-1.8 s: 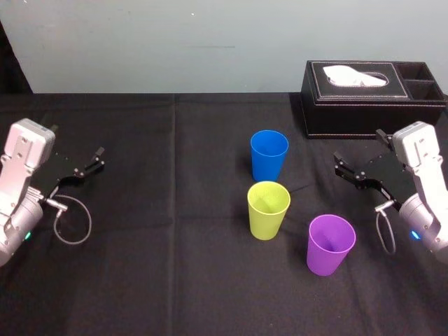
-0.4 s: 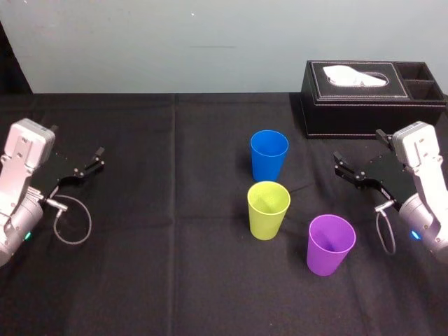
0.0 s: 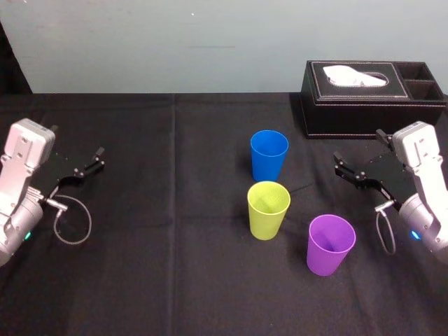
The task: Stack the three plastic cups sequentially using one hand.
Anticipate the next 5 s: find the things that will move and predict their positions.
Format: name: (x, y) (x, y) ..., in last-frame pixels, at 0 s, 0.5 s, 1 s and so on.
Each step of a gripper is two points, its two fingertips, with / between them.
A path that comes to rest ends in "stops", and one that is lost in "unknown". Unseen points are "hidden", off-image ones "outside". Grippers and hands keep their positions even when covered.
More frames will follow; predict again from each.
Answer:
robot's right gripper: (337, 153)/(375, 134) (337, 153)/(376, 134) (337, 153)/(375, 134) (337, 153)/(375, 134) (337, 153)/(376, 134) (337, 153)/(376, 134) (343, 144)/(384, 126) (371, 175)/(408, 154) (381, 241)/(407, 208) (361, 282)/(378, 243) (340, 281)/(361, 246)

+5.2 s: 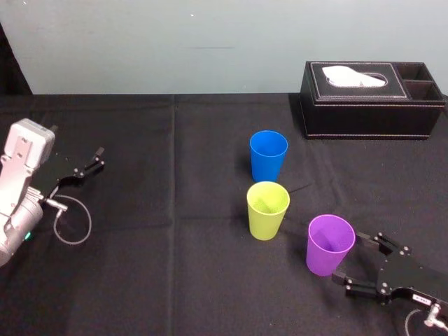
purple plastic cup: (330, 244) (330, 244) (330, 244) (329, 245) (328, 234) (324, 180) (303, 154) (283, 127) (273, 118) (269, 120) (269, 123)
robot's right gripper: (332, 273)/(355, 240) (317, 267)/(340, 235) (304, 257)/(330, 228) (307, 255)/(328, 229) (309, 246)/(327, 223) (302, 177)/(321, 158) (270, 131)/(293, 115) (258, 120)/(281, 106) (255, 116)/(279, 103) (252, 119)/(276, 106) (251, 124)/(274, 111)

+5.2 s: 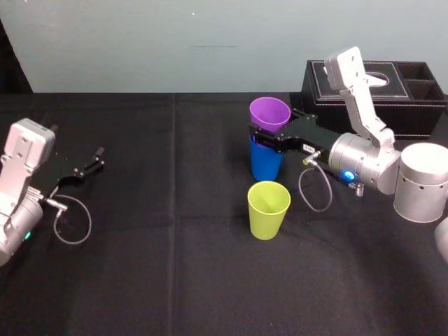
purple plastic cup: (269, 125) (270, 135) (270, 142) (267, 149) stops
robot's right gripper: (251, 126)/(274, 114) (255, 137)/(277, 125) (254, 138)/(278, 126) (251, 140)/(281, 124) (257, 133)/(287, 116) (298, 161)/(326, 140) (320, 222)/(342, 191) (300, 246)/(320, 214) (274, 236)/(296, 207) (260, 228)/(283, 201) (250, 225)/(274, 198)

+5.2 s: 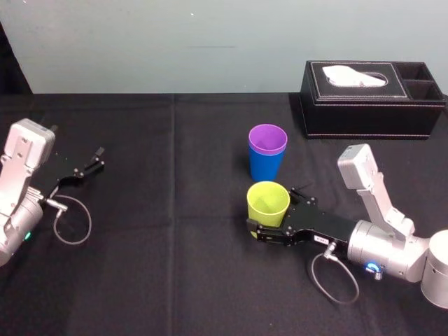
lime green plastic cup: (267, 209) (267, 209) (268, 207) (269, 163) (269, 125) (269, 106) (272, 111) (272, 118) (270, 125) (268, 144) (268, 144)
robot's right gripper: (246, 221)/(271, 194) (248, 220)/(270, 196) (250, 216)/(268, 195) (253, 181)/(272, 161) (249, 122)/(271, 106) (250, 111)/(272, 98) (255, 116)/(278, 103) (253, 123)/(275, 111) (252, 125)/(277, 111) (251, 127)/(281, 110) (287, 112)/(324, 107)

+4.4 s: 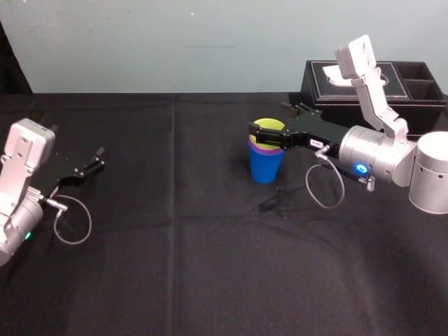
robot's right gripper: (250, 126)/(280, 109) (277, 118)/(312, 108) (318, 114)/(359, 115) (316, 126)/(358, 126) stops

